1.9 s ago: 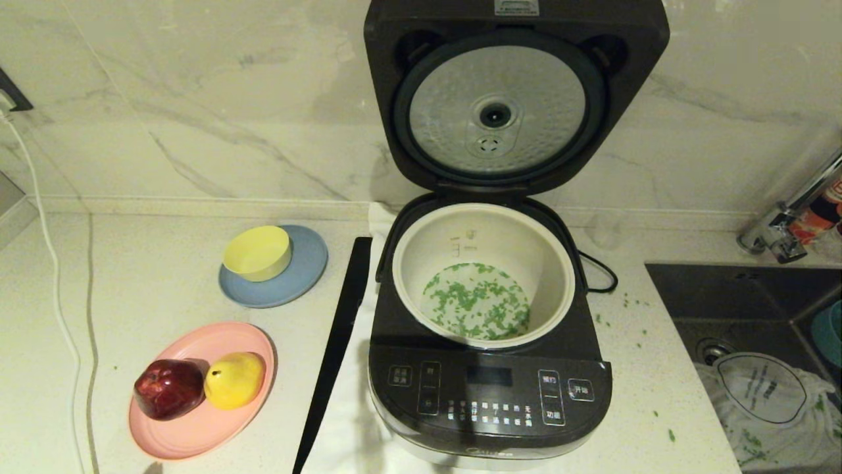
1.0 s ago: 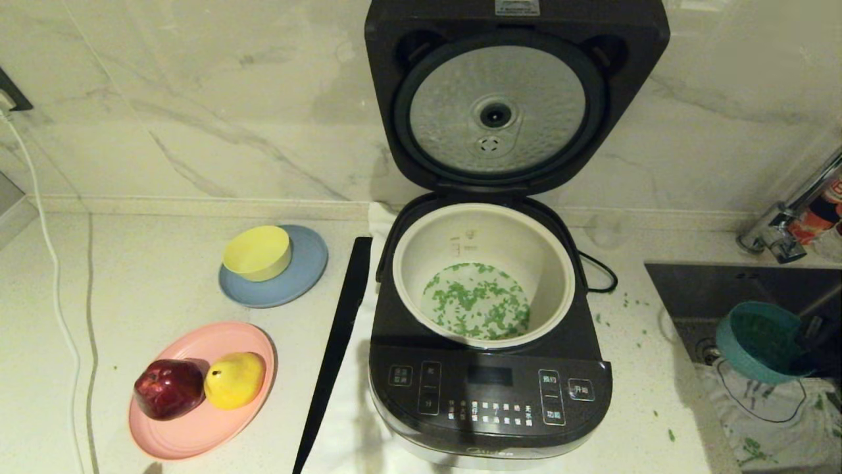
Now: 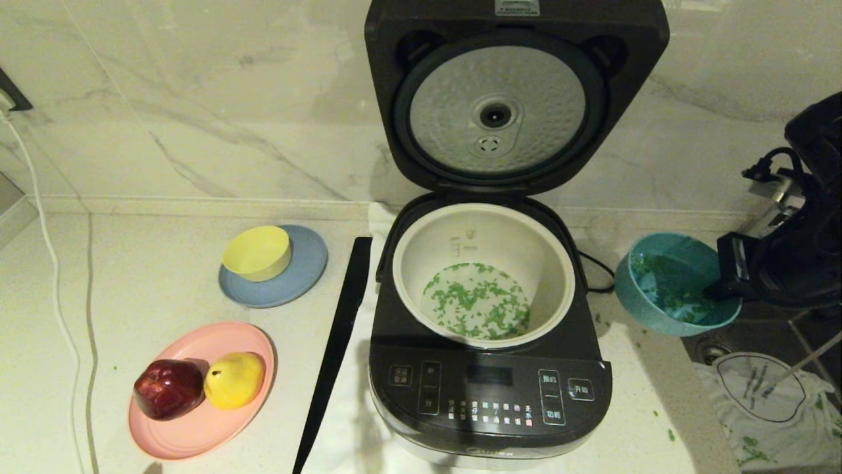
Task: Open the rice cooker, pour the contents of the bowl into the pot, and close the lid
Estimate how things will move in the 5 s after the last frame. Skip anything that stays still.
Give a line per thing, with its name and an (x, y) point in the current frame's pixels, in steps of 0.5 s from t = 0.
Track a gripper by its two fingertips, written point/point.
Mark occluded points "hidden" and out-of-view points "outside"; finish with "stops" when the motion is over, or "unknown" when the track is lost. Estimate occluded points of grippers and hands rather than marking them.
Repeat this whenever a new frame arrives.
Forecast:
teal bowl: (676, 283) (626, 241) (567, 229) (520, 219) (497, 211) (481, 223) (477, 225) (477, 213) (468, 221) (470, 216) (473, 212)
robot's right gripper: (698, 296)/(701, 296) (649, 249)/(651, 250) (591, 235)/(593, 236) (544, 227)/(546, 227) (525, 218)/(527, 218) (510, 223)/(512, 223) (509, 216)/(511, 216) (513, 198)/(516, 197) (504, 209)/(507, 209) (507, 203)/(509, 203) (510, 202)/(513, 201)

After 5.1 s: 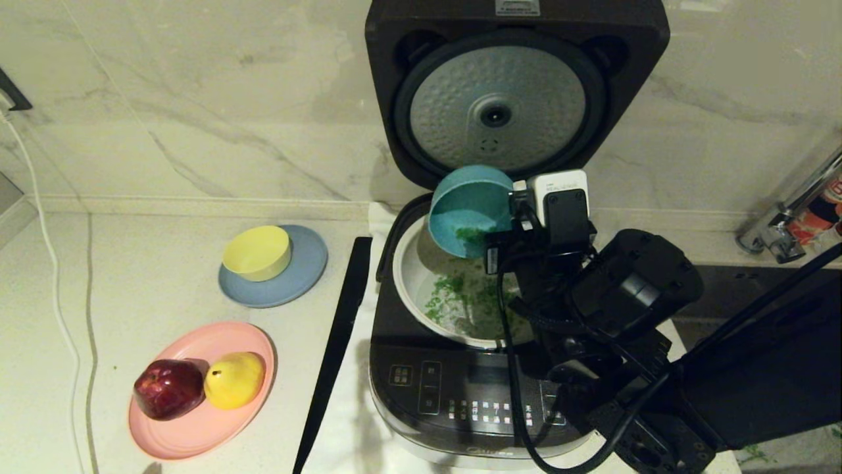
teal bowl: (474, 211) (484, 192) (494, 173) (568, 189) (684, 227) (783, 277) (841, 337) hidden hidden hidden hidden
robot's right gripper: (510, 199)/(513, 198) (509, 199)/(511, 199) (522, 175)/(525, 175) (569, 153)/(572, 152) (687, 218)/(690, 218) (823, 295)/(825, 296) outside outside outside outside outside

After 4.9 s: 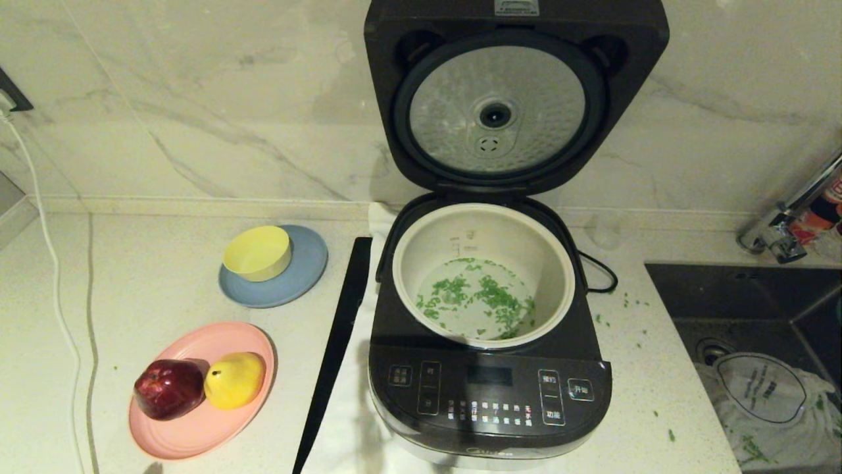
teal bowl: hidden (841, 329) (802, 329) (740, 310) (670, 259) (599, 220) (527, 217) (486, 221) (479, 217) (483, 210) (487, 203)
robot's right gripper: outside outside (833, 364)/(835, 366) (762, 338)/(764, 340) (694, 270)/(697, 271) (620, 231)/(623, 231) (550, 223)/(552, 224) (507, 233)/(509, 233) (501, 226)/(503, 226) (505, 225)/(507, 225) (519, 192)/(521, 192)

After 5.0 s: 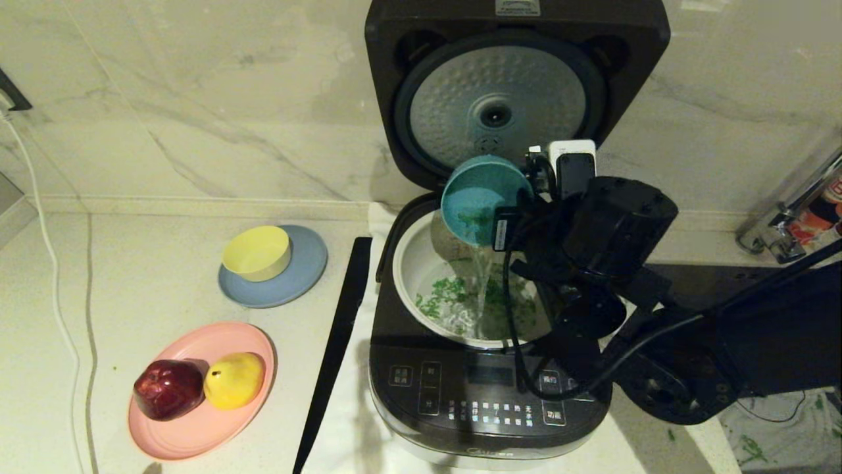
teal bowl: (487, 203) (476, 210) (469, 215) (481, 210) (487, 198) (492, 186) (497, 174) (536, 174) (611, 226) (696, 292) (681, 347)
robot's right gripper: (519, 192)/(521, 192) (514, 183)/(516, 183) (503, 204)/(505, 204) (515, 198)/(518, 198) (522, 186)/(524, 186) (521, 190)/(524, 190) (533, 167)/(536, 167) (570, 159)/(573, 159) (636, 213)/(638, 213) (733, 301)/(736, 301) (699, 355)/(702, 355)

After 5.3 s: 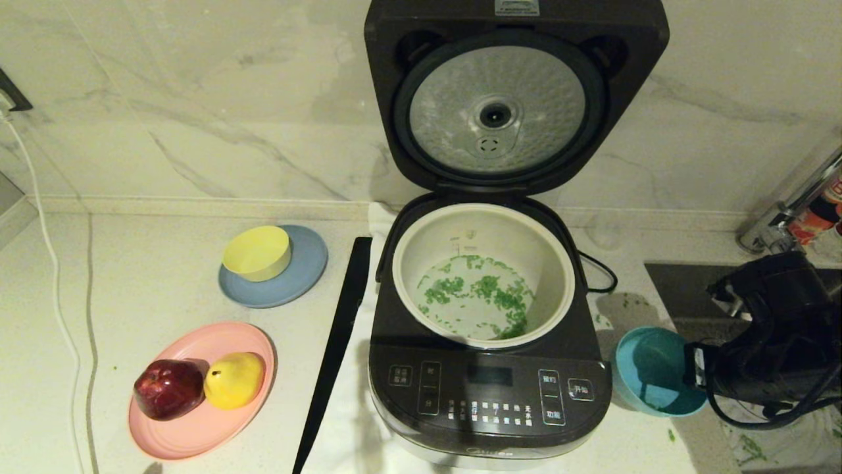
teal bowl: (659, 373) (647, 392) stops
robot's right gripper: (681, 377)/(683, 378) (667, 401)/(669, 402) (651, 398)/(668, 404) (662, 343)/(712, 365) (787, 314)/(789, 315) outside outside (833, 270)/(834, 271) (813, 264)/(814, 265) (802, 256)/(803, 256) (795, 246)/(796, 246)

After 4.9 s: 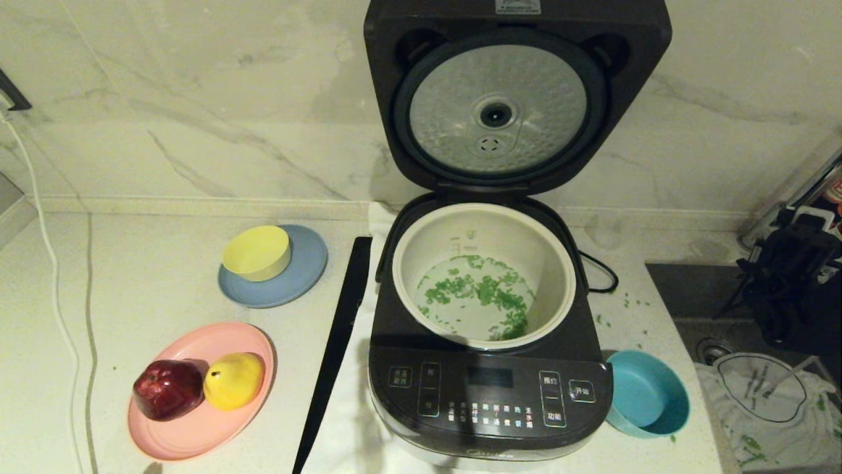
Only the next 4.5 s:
robot's right gripper: (796, 247)/(797, 248) (790, 241)/(791, 241) (782, 236)/(783, 236) (803, 218)/(804, 218) (762, 156)/(764, 156) (694, 133)/(695, 134) (670, 96)/(670, 97) (635, 87)/(635, 87) (604, 90)/(604, 90) (587, 96)/(587, 97)

